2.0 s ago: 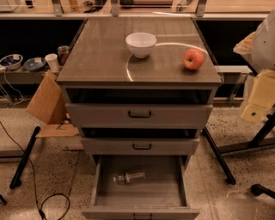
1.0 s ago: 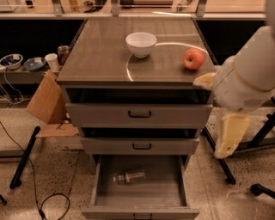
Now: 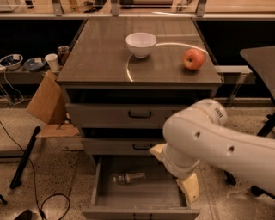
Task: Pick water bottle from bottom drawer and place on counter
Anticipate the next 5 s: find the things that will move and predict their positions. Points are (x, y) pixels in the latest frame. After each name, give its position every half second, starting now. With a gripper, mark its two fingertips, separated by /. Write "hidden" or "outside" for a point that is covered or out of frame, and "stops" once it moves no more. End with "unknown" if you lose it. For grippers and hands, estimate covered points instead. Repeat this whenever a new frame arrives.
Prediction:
robot gripper: (150, 150)/(193, 202) (152, 154)/(196, 204) (145, 155)/(184, 204) (135, 157)/(169, 202) (126, 159)/(156, 200) (118, 160)/(142, 197) (115, 164)/(136, 198) (116, 163)/(135, 197) (119, 160)/(135, 193) (120, 161)/(134, 192) (119, 162)/(131, 192)

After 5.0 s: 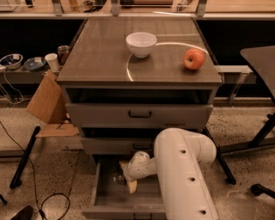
robot gripper: (119, 162)/(131, 192) (118, 163)/(129, 193) (118, 165)/(127, 192) (120, 171)/(125, 188) (119, 174)/(123, 186) (119, 175)/(123, 187) (118, 173)/(122, 185) (116, 177)/(121, 190) (116, 179)/(122, 193) (116, 178)/(124, 195) (116, 174)/(127, 191)

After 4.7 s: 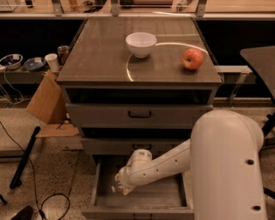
clear plastic water bottle: (131, 180) (135, 175) (139, 167) (144, 159) (145, 157) (148, 159) (158, 162) (168, 162) (172, 147) (170, 130) (166, 114)
robot gripper: (115, 178)/(125, 195) (117, 172)/(128, 189) (120, 165)/(132, 181) (123, 157)/(136, 174) (124, 155)/(137, 172) (127, 157)/(140, 174) (137, 160)/(151, 180) (145, 160)/(161, 183) (145, 146)/(160, 170) (139, 129)/(155, 153) (131, 114)/(149, 138)

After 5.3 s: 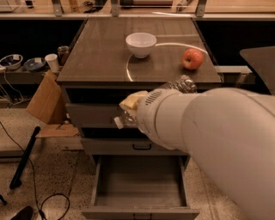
clear plastic water bottle: (158, 104) (150, 95) (152, 95) (149, 84) (138, 70) (120, 61) (110, 53) (113, 55) (116, 58) (121, 56) (124, 56)
robot gripper: (120, 105)/(141, 131) (112, 95)/(134, 122) (113, 96)/(135, 122) (113, 85)/(133, 111) (103, 71)/(124, 96) (87, 61)/(112, 86) (78, 52)/(101, 75) (84, 55)/(105, 76) (90, 58)/(108, 76) (96, 56)/(111, 73) (100, 54)/(114, 71)

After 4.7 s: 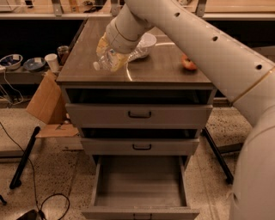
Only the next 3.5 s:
clear plastic water bottle: (123, 55) (125, 56) (126, 57) (127, 58) (128, 59) (127, 58) (124, 62) (122, 66)
robot gripper: (98, 54)/(113, 71) (101, 54)/(115, 71) (103, 54)/(115, 71) (104, 54)/(115, 71) (105, 55)/(116, 71) (104, 53)/(114, 70) (100, 43)/(119, 76) (97, 34)/(125, 82)

